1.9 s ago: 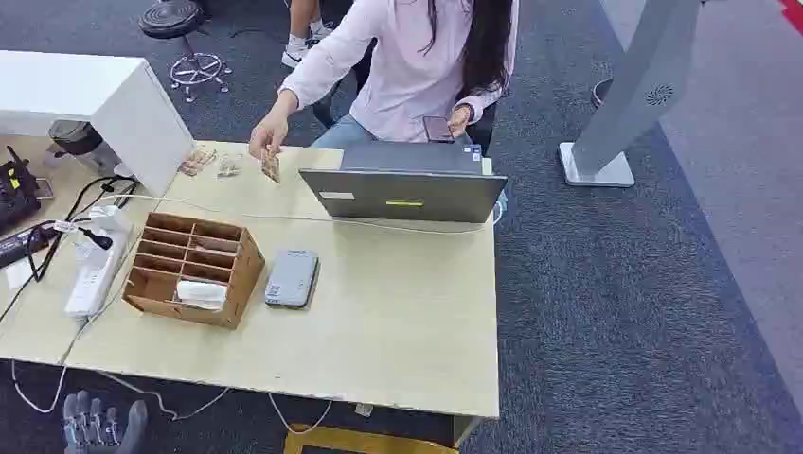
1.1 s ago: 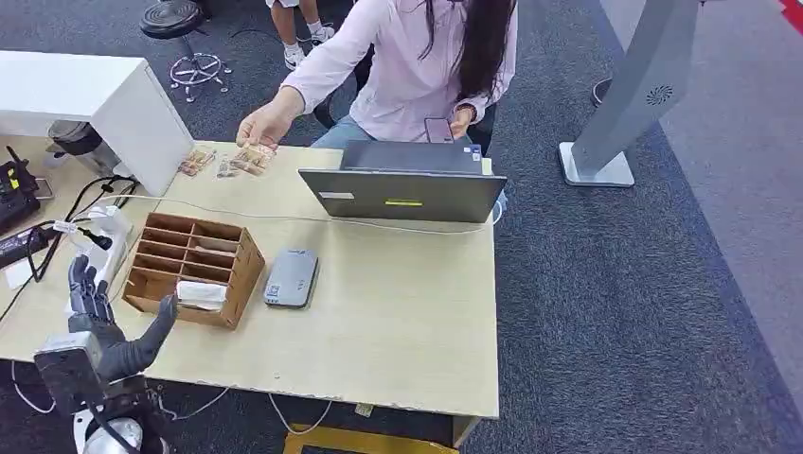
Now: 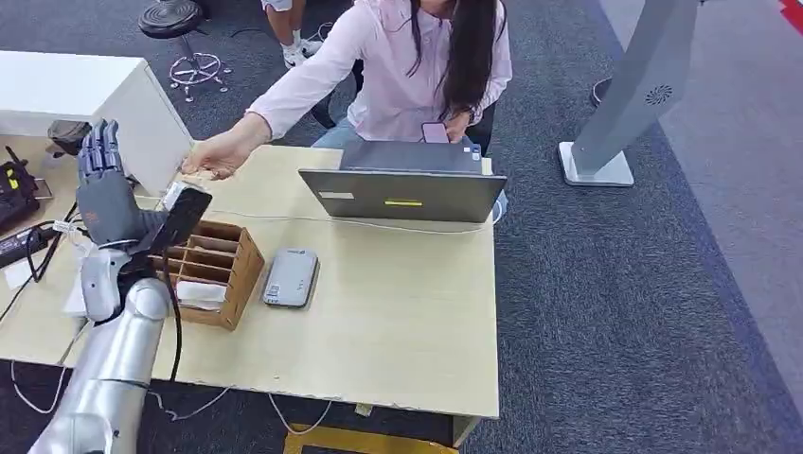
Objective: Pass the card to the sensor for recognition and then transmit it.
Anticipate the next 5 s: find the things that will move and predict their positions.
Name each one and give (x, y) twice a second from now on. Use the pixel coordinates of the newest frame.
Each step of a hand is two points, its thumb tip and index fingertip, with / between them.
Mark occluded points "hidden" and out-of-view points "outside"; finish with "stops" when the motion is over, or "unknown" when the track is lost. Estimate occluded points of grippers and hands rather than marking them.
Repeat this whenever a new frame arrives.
illustrated card: (197, 174) (161, 159) (158, 159) (161, 145) (201, 189) (242, 211) (273, 227) (285, 233) (289, 241) (290, 248) (290, 240)
robot hand: (168, 209)/(113, 122) (158, 173)/(97, 88) (162, 169)/(102, 89) (151, 149)/(149, 137) (197, 193)/(198, 182) (239, 216)/(240, 201) (270, 232)/(271, 215) (281, 238)/(284, 220) (285, 246)/(290, 229) (288, 252)/(293, 234) (288, 244)/(293, 227)
human hand on the left: (189, 169)/(182, 171) (163, 140)/(154, 142) (162, 143)/(153, 145) (163, 145)/(168, 154) (292, 119)/(307, 129) (360, 124)/(369, 131) (409, 122)/(409, 130) (421, 114)/(415, 128) stops

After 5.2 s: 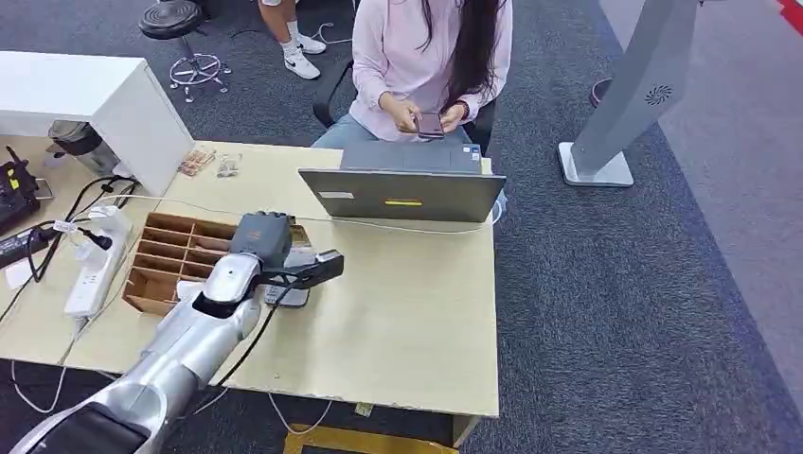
illustrated card: (290, 233) (262, 203) (233, 173) (237, 156) (273, 164) (305, 183) stops
robot hand: (287, 238)/(292, 221) (260, 204)/(263, 185) (232, 170)/(234, 150) (229, 157)/(229, 120) (249, 174)/(243, 114) (269, 238)/(256, 172) (262, 305)/(250, 243) (238, 327)/(228, 261) (213, 350)/(206, 280) (197, 358)/(190, 285) (189, 350)/(180, 279)
human hand on the left: (418, 114)/(415, 129) (349, 119)/(346, 149) (281, 124)/(276, 169) (248, 133)/(250, 166) (268, 151)/(268, 165) (323, 152)/(311, 162) (359, 128)/(349, 135) (383, 125)/(377, 132) (407, 123)/(405, 130) (421, 116)/(417, 129) (420, 114)/(416, 128)

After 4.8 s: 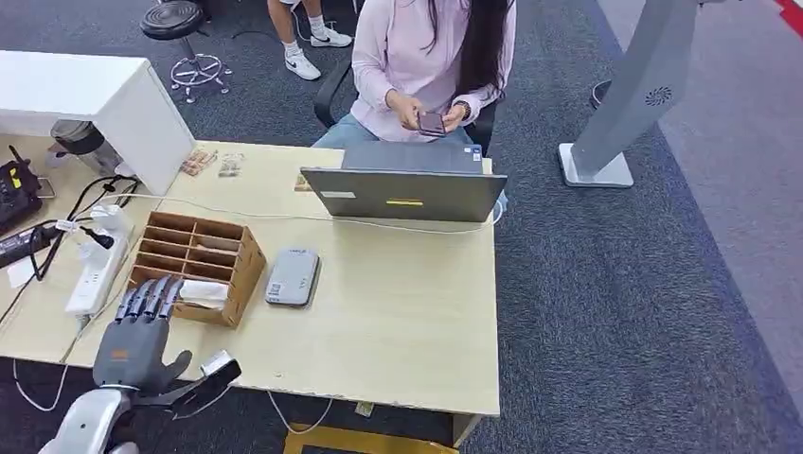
brown printed card: hidden hidden hidden hidden hidden hidden hidden (194, 309) (197, 301) (205, 268) (208, 225)
robot hand: (188, 352)/(179, 281) (189, 346)/(182, 276) (190, 339)/(180, 270) (190, 333)/(179, 263) (191, 330)/(179, 261) (191, 330)/(179, 261) (187, 320)/(182, 281) (182, 315)/(183, 299) (186, 303)/(187, 290) (194, 272)/(195, 259) (196, 228)/(197, 215)

